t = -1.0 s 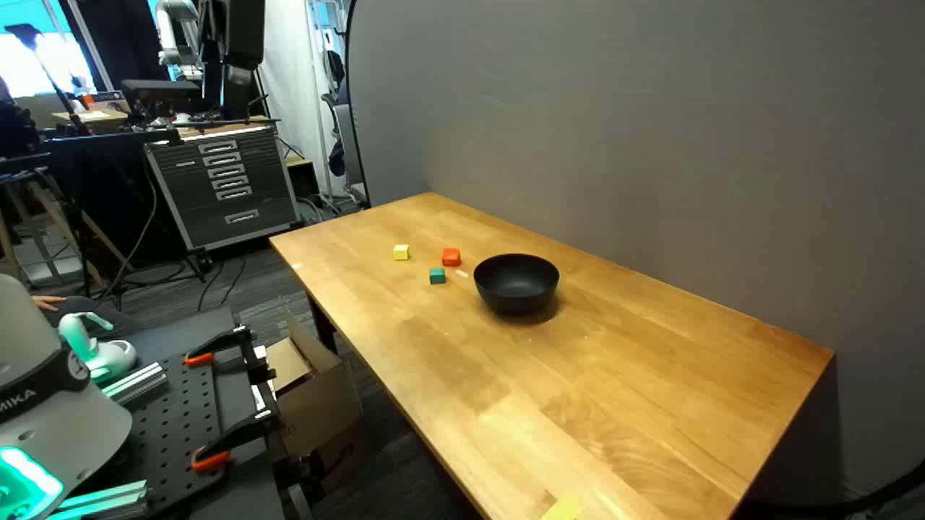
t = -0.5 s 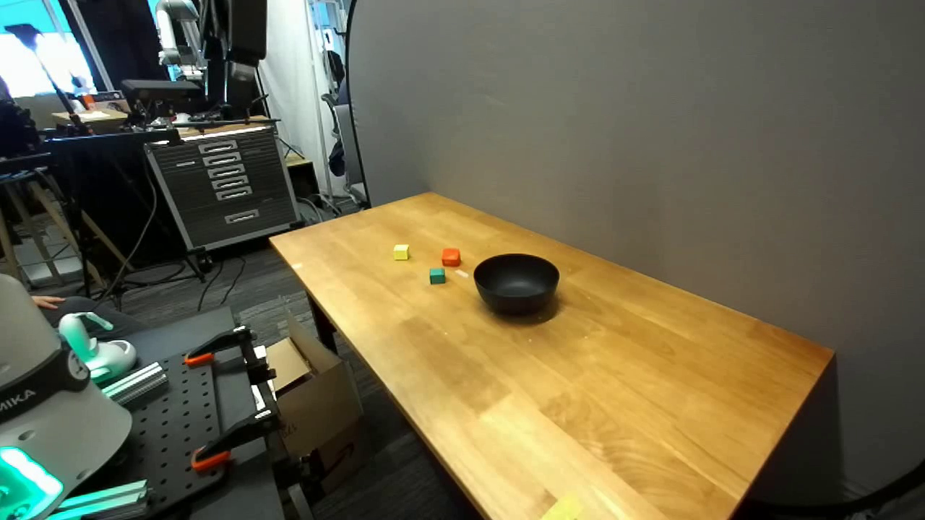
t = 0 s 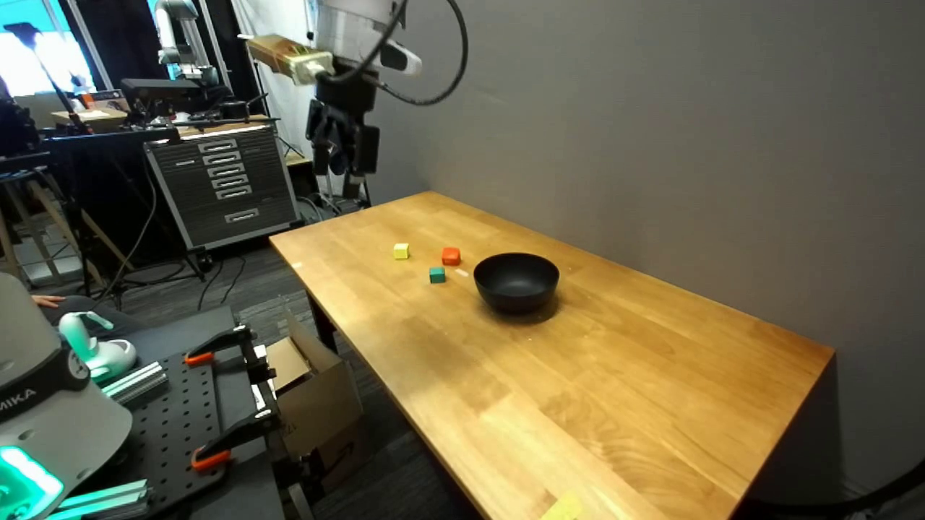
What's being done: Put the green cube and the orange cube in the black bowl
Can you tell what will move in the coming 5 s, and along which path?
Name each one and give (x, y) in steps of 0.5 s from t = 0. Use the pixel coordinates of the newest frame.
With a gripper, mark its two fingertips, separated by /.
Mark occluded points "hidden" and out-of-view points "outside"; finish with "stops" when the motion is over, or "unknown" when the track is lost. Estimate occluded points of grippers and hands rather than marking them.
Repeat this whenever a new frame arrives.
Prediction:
green cube: (437, 276) (437, 276) (437, 276) (437, 276) (437, 276) (437, 275) (452, 273) (486, 269) (508, 273) (520, 283) (526, 287)
gripper: (350, 199)/(321, 178) (405, 249)/(371, 231) (438, 261)/(403, 249) (447, 266)/(412, 255) (451, 275)/(416, 264) (449, 281)/(423, 274) (450, 275)/(434, 271) (496, 244)/(479, 244) (505, 243)/(470, 241) (457, 234)/(423, 224) (450, 254)/(417, 246)

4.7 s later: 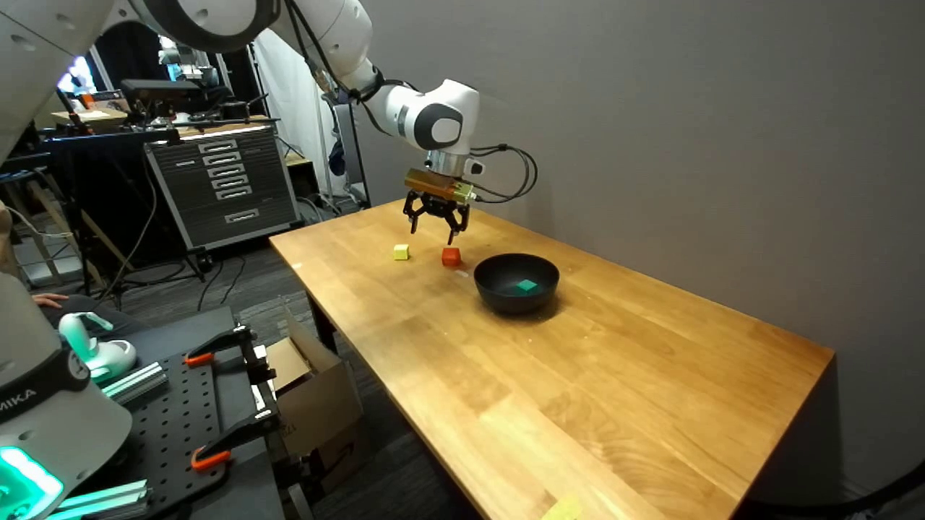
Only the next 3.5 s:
orange cube: (451, 257) (455, 255) (459, 253) (465, 253) (465, 252) (477, 246) (502, 250) (513, 293)
gripper: (449, 243)/(415, 234) (453, 257)/(423, 252) (467, 256)/(434, 254) (474, 251)/(441, 252) (471, 259)/(452, 260) (485, 253)/(469, 255) (515, 241)/(494, 244) (495, 236)/(454, 235)

